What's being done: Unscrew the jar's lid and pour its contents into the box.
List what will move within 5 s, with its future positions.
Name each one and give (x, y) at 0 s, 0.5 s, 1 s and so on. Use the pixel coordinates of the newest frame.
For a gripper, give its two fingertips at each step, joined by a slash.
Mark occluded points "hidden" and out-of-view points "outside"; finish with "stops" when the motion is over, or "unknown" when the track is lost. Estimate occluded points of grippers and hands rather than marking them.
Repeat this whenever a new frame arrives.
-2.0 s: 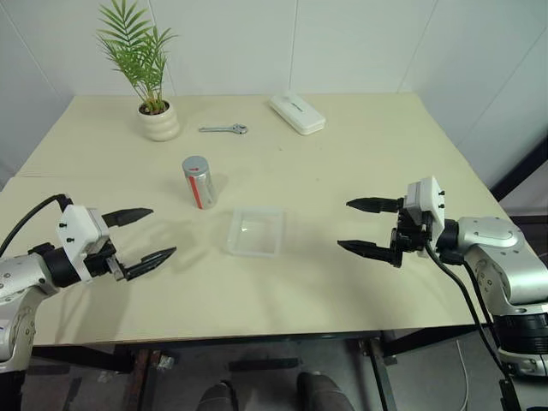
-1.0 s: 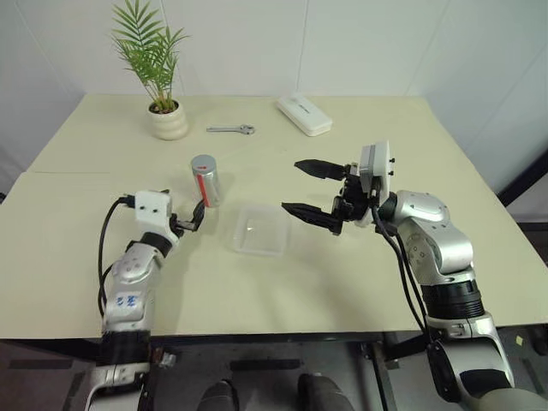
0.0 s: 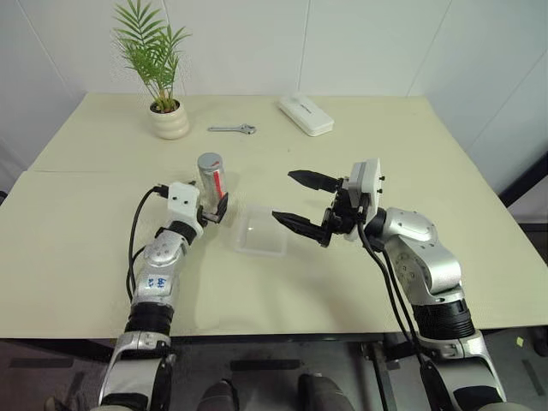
silver jar with red stripe: (213, 181) (214, 181) (214, 180) (214, 178) (212, 175) (215, 179) (221, 189) (238, 207) (245, 214) (247, 214) (259, 237)
gray lid with red arrow: (210, 162) (211, 161) (211, 161) (211, 160) (209, 156) (211, 157) (216, 162) (234, 181) (242, 186) (245, 187) (257, 212)
left gripper: (194, 181)/(228, 193) (190, 174)/(226, 178) (191, 176)/(233, 178) (193, 175)/(235, 176) (196, 173)/(222, 173) (203, 173)/(222, 178) (218, 177)/(228, 194) (238, 195)/(245, 215) (246, 202)/(253, 221) (247, 202)/(254, 223) (259, 223)/(265, 249)
right gripper: (288, 173)/(271, 213) (283, 177)/(269, 217) (278, 176)/(265, 217) (277, 178)/(265, 218) (279, 181)/(268, 220) (278, 177)/(263, 214) (266, 155)/(247, 192) (249, 156)/(228, 190) (239, 163)/(220, 193) (235, 170)/(222, 194) (233, 197)/(241, 230)

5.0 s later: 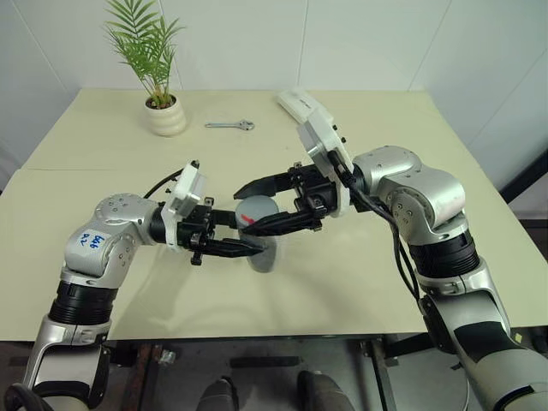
silver jar with red stripe: (259, 237) (261, 236) (254, 232) (249, 228) stops
gray lid with red arrow: (257, 212) (259, 210) (251, 206) (246, 202) stops
left gripper: (259, 223)/(265, 249) (261, 223)/(266, 249) (255, 219)/(260, 244) (252, 216)/(257, 240) stops
right gripper: (233, 197)/(241, 230) (228, 196)/(238, 237) (227, 177)/(230, 221) (223, 169)/(222, 214) (243, 165)/(243, 208) (263, 162)/(264, 202) (256, 166)/(255, 205) (230, 175)/(230, 218) (228, 175)/(227, 218) (248, 176)/(249, 219) (253, 181)/(254, 221)

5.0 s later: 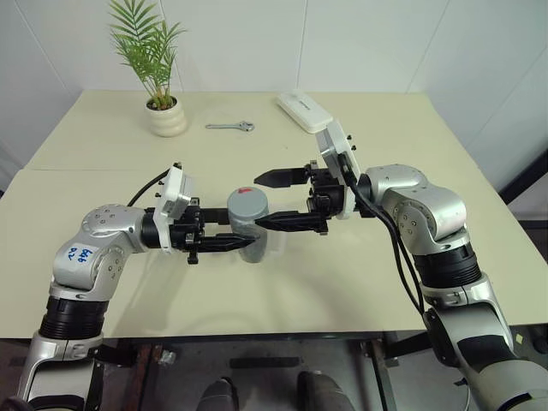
silver jar with red stripe: (249, 227) (249, 228) (248, 228) (248, 227) (248, 227) (248, 228) (248, 229) (248, 229) (246, 226) (244, 221) (242, 217)
left gripper: (252, 216)/(257, 239) (252, 217)/(256, 240) (251, 217)/(256, 240) (251, 216)/(256, 239) (251, 216)/(255, 239) (251, 217)/(256, 240) (251, 218)/(256, 241) (250, 218)/(255, 241) (248, 215)/(253, 238) (245, 211)/(251, 232) (243, 206)/(249, 227)
right gripper: (253, 181)/(254, 221) (257, 181)/(263, 223) (232, 176)/(234, 219) (230, 175)/(232, 217) (241, 176)/(244, 217) (246, 179)/(251, 219) (234, 178)/(238, 220) (228, 181)/(231, 218) (247, 189)/(246, 216) (297, 195)/(288, 215) (346, 201)/(330, 214)

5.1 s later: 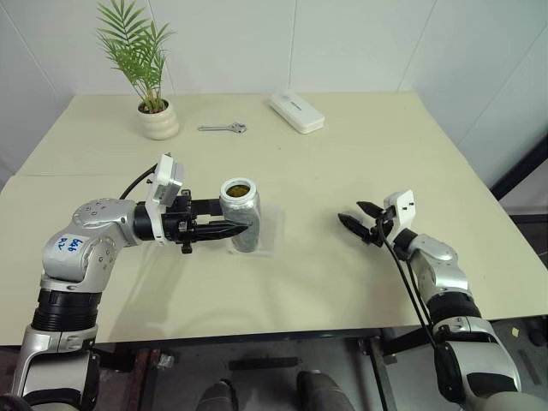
silver jar with red stripe: (241, 216) (233, 196) (223, 173) (234, 144) (254, 182) (239, 149) (177, 151) (127, 180) (100, 197) (101, 197) (95, 198)
left gripper: (242, 205)/(248, 226) (234, 186)/(239, 206) (224, 162)/(230, 184) (241, 149)/(239, 134) (257, 188)/(262, 183) (241, 157)/(246, 145) (179, 154)/(186, 143) (123, 177)/(145, 178) (79, 202)/(122, 209) (76, 223)/(121, 237) (148, 205)/(169, 245)
right gripper: (356, 202)/(338, 214) (341, 205)/(321, 229) (317, 208)/(302, 244) (321, 209)/(304, 241) (321, 202)/(301, 232) (322, 202)/(301, 231) (319, 193)/(302, 228) (315, 180)/(301, 220) (314, 179)/(302, 222) (324, 196)/(315, 236) (344, 190)/(337, 229)

